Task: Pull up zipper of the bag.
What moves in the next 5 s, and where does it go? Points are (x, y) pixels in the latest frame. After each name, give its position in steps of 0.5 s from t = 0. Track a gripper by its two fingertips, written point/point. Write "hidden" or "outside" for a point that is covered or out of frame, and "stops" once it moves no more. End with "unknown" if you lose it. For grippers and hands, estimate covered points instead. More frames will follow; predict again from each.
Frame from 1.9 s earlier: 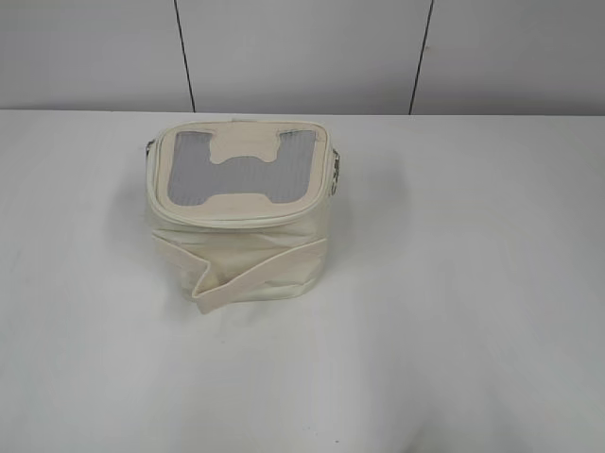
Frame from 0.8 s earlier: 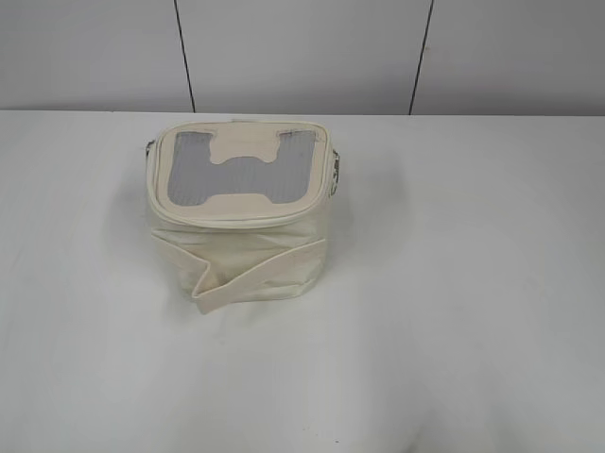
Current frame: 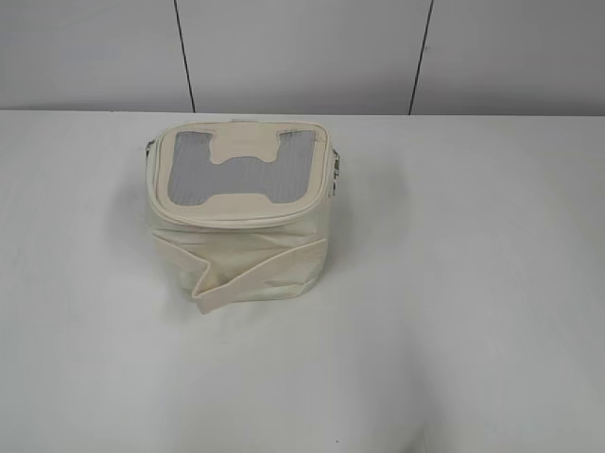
left gripper: outside outside outside (93, 136)/(93, 149) (95, 138)/(95, 152) (111, 153)/(109, 167) (136, 173)/(133, 186) (153, 191)/(150, 204) (156, 181)/(153, 195) (157, 167)/(155, 182) (157, 166)/(155, 181)
right gripper: outside (409, 69)/(414, 89) (313, 86)/(320, 104) (218, 104)/(226, 119) (203, 119)/(213, 132) (210, 126)/(220, 139) (213, 128)/(222, 141) stops

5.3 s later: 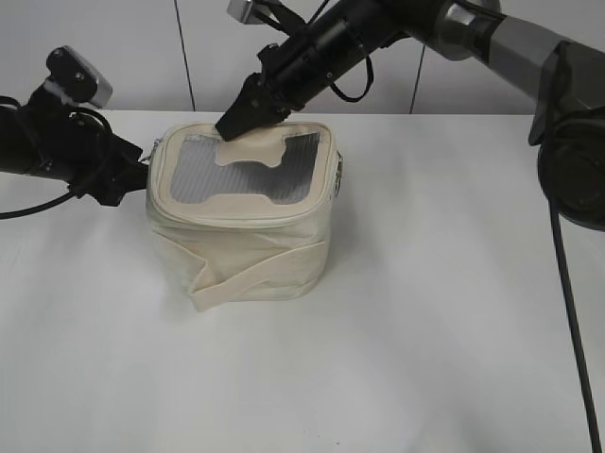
metal ring zipper pull: (148, 156) (150, 154) (133, 161) (138, 236) (220, 254) (245, 255) stops
left gripper: (156, 169)/(154, 184) (156, 160)/(155, 176) (133, 174)/(127, 187) (141, 250)/(132, 267) (228, 271)/(218, 286) (232, 259)/(222, 276) (234, 216)/(225, 233) (271, 159)/(263, 173) (302, 112)/(293, 124) (299, 121)/(290, 133) (298, 126)/(288, 137)
right gripper: (216, 127)/(225, 140) (216, 127)/(225, 140) (215, 127)/(223, 140) (214, 127)/(222, 140) (214, 127)/(223, 140) (269, 88)/(276, 101) (328, 81)/(332, 96) (350, 128)/(352, 144) (367, 169)/(368, 186) (352, 183)/(355, 199) (335, 197)/(338, 213)

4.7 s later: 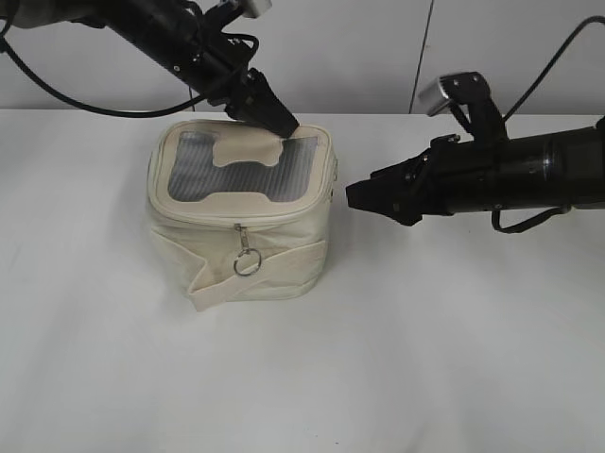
metal ring zipper pull: (247, 254) (247, 254) (248, 253) (248, 254) (252, 250) (252, 242) stops
metal ring zipper pull: (335, 179) (334, 179) (334, 179) (337, 183) (333, 213) (278, 229) (267, 236) (269, 241) stops
left gripper: (298, 126)/(288, 137) (298, 125)/(288, 137) (297, 125)/(288, 137) (298, 125)/(288, 137) (299, 123)/(290, 135) (303, 119)/(294, 131) (310, 109)/(301, 122) (298, 79)/(290, 93) (270, 42)/(263, 57) outside outside
right gripper: (346, 189)/(349, 205) (329, 198)/(332, 213) (327, 182)/(329, 198) (330, 193)/(331, 209) (330, 225)/(334, 242) (260, 246)/(267, 263) (244, 285)/(252, 303) (294, 304)/(305, 324) (376, 286)/(389, 308) outside outside

